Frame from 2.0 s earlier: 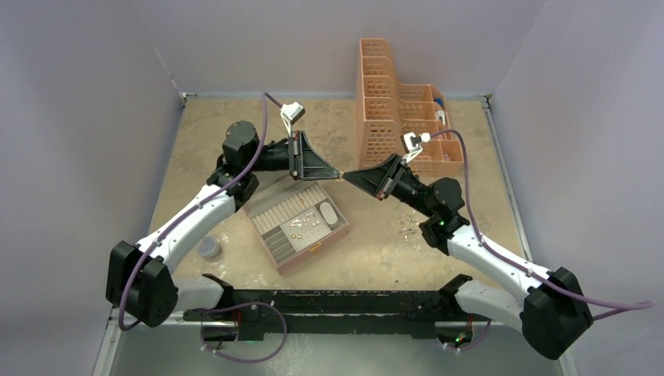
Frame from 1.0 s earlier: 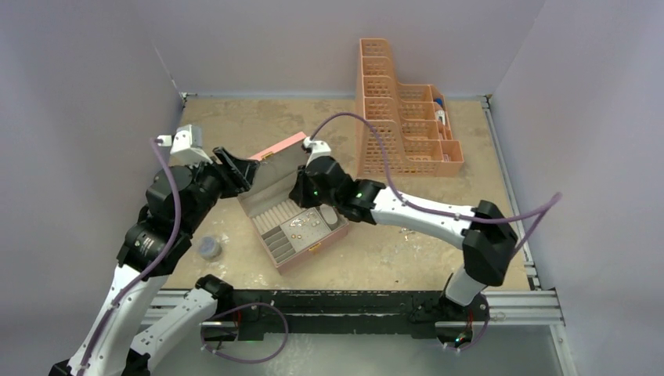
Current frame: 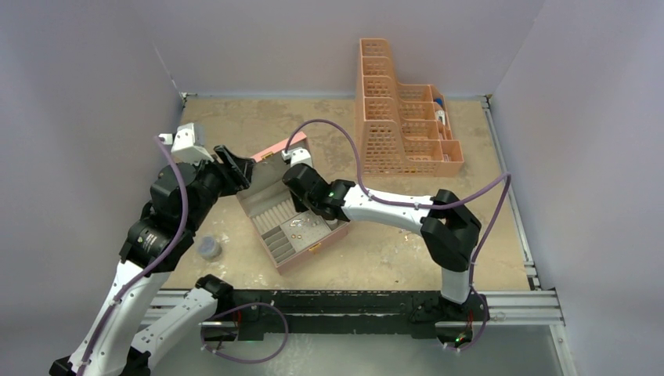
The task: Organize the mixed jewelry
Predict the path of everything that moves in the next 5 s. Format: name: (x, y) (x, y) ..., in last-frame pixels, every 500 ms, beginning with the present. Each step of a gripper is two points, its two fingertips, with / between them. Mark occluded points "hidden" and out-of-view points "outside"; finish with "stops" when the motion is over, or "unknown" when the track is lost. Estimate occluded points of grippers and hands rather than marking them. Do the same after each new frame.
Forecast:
robot's left gripper: (236, 163)/(253, 160) (236, 163)/(254, 160) (238, 164)/(256, 161) (238, 165)/(256, 161) (239, 166)/(256, 163) (239, 166)/(256, 163) (239, 166)/(256, 163) (243, 168)/(261, 165) (260, 169)/(279, 167) stops
robot's right gripper: (297, 198)/(298, 197) (297, 200)/(298, 200) (298, 201)/(298, 201) (294, 203)/(300, 200) (293, 200)/(296, 198) (295, 202)/(296, 201) (295, 201)/(296, 201) (331, 177)/(335, 177) (400, 204)/(410, 211) (402, 211)/(410, 216) (399, 211)/(403, 214)

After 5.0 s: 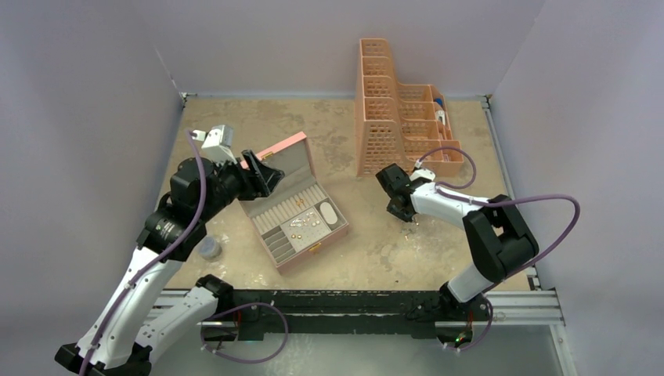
thin silver chain: (408, 227) (408, 227) (408, 227) (400, 221) (387, 205) (363, 184) (339, 179) (331, 193) (331, 201) (332, 211) (325, 227)
robot's left gripper: (264, 173)/(282, 172) (263, 174)/(281, 173) (264, 174)/(282, 173) (277, 177)/(293, 176) (291, 179)/(306, 178) (309, 173)/(321, 174) (323, 160)/(329, 166) (329, 174)/(330, 183) (329, 190)/(327, 197) (313, 177)/(319, 182) (298, 173)/(307, 177)
robot's right gripper: (399, 211)/(404, 214) (400, 212)/(404, 215) (398, 211)/(398, 211) (394, 197)/(394, 197) (386, 184)/(386, 184) (361, 166)/(361, 166) (338, 166)/(338, 166) (330, 180)/(330, 180) (330, 183)/(330, 183) (332, 196)/(336, 193) (324, 221)/(333, 217)

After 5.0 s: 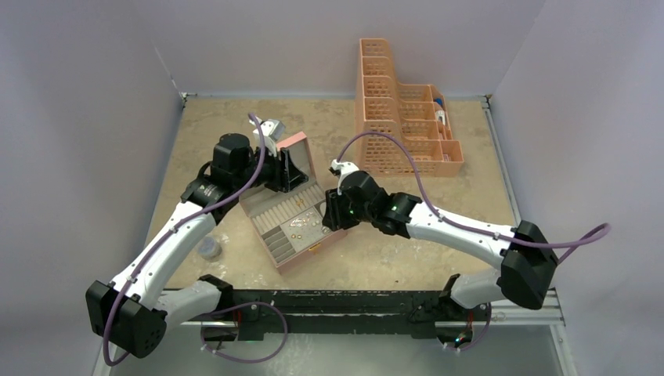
thin silver chain: (325, 227) (327, 230) (326, 229) (326, 228) (325, 226) (322, 220) (321, 213) (314, 198) (302, 183) (294, 177) (293, 176)
robot's left gripper: (298, 173)/(307, 177) (297, 174)/(306, 178) (296, 176)/(306, 179) (295, 175)/(305, 179) (293, 175)/(303, 178) (293, 195)/(302, 198) (296, 195)/(304, 198) (300, 191)/(307, 197) (288, 171)/(296, 175) (281, 168)/(288, 170) (291, 169)/(294, 170)
robot's right gripper: (324, 221)/(333, 217) (327, 226)/(334, 224) (330, 224)/(330, 224) (326, 220)/(326, 220) (323, 215)/(323, 215) (322, 207)/(322, 207) (321, 200)/(321, 200) (315, 181)/(315, 181) (301, 170)/(301, 170) (291, 160)/(291, 160) (288, 158)/(288, 158)

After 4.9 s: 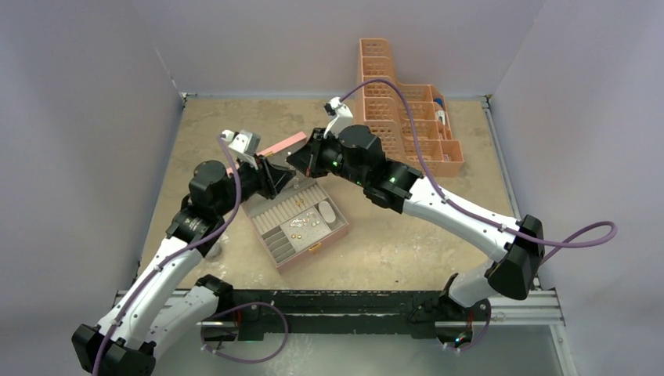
robot's left gripper: (290, 169)/(294, 171) (288, 165)/(290, 165) (287, 165)/(291, 167) (291, 163)/(294, 164) (290, 162)/(294, 163) (291, 162)/(293, 163) (285, 162)/(286, 163) (281, 159)/(282, 159) (277, 157)/(279, 157) (284, 161)/(285, 161) (276, 156)/(277, 155)

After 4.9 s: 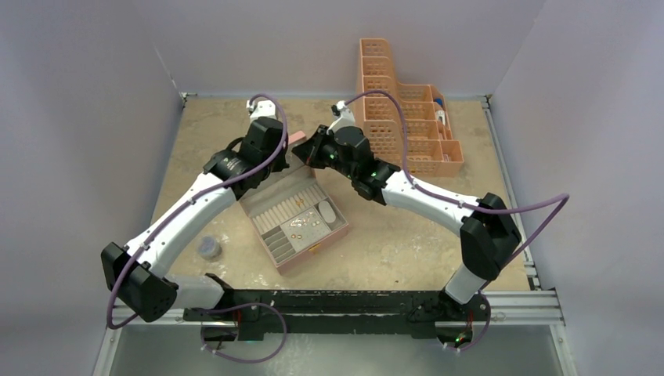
pink jewelry box: (293, 205) (291, 202) (290, 200) (288, 198) (284, 194) (284, 194) (284, 194) (284, 194) (284, 195) (284, 199) (283, 203)
thin silver chain: (290, 166) hidden hidden hidden hidden (286, 159) (293, 161) (304, 161) (309, 163) stops
robot's left gripper: (276, 156)/(278, 156) (276, 155)/(277, 155) (270, 152)/(272, 151) (266, 150)/(268, 149) (265, 152)/(269, 150) (259, 160)/(271, 156) (234, 165)/(264, 163) (250, 121)/(274, 127) (274, 131)/(285, 137) (284, 134)/(290, 138) (296, 142)/(300, 147)
robot's right gripper: (294, 149)/(294, 149) (292, 150)/(292, 150) (289, 144)/(289, 144) (284, 139)/(284, 139) (282, 139)/(282, 139) (282, 142)/(282, 142) (290, 140)/(290, 140) (303, 146)/(303, 146) (306, 146)/(306, 146) stops

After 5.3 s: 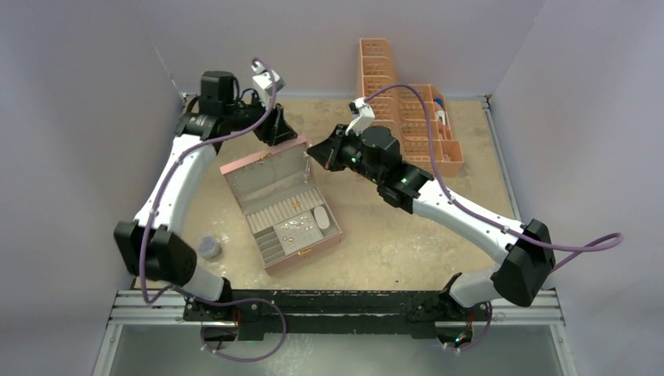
thin silver chain: (307, 168) (306, 166) (302, 164) (303, 164) (304, 165) (303, 165) (301, 165) (296, 167) (292, 170) stops
robot's left gripper: (288, 124)/(297, 134) (273, 154)/(284, 164) (304, 179)/(311, 183) (304, 162)/(306, 163) (299, 158)/(302, 160) (298, 157)/(301, 159) (299, 157)/(300, 157) (290, 157)/(291, 157) (279, 158)/(281, 159) (277, 156)/(278, 157) (277, 153)/(278, 154)
robot's right gripper: (310, 149)/(310, 149) (308, 147)/(308, 147) (301, 146)/(301, 146) (300, 146)/(300, 146) (300, 146)/(300, 146) (298, 148)/(298, 148) (297, 149)/(297, 149) (296, 149)/(296, 149) (293, 156)/(293, 156) (291, 150)/(291, 150) (290, 147)/(290, 147)

